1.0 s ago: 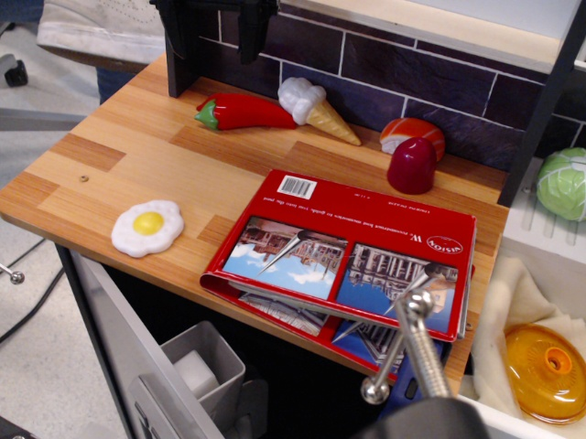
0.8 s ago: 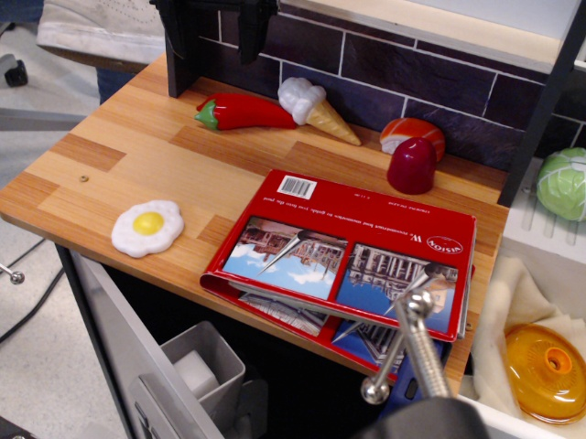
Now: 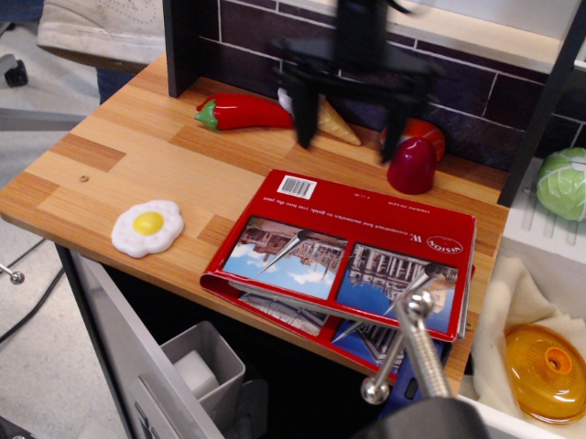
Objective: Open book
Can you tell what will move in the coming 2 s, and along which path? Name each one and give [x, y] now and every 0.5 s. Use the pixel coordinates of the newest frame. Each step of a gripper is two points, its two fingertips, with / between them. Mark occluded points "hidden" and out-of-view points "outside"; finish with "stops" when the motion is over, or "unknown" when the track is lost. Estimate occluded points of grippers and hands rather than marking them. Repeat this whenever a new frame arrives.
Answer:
red book: [343, 263] [343, 263] [343, 263] [334, 260] [325, 245]
black robot gripper: [305, 147]/[386, 160] [406, 222]/[478, 249] [408, 252]/[472, 285] [378, 224]/[444, 260] [286, 59]/[348, 99]

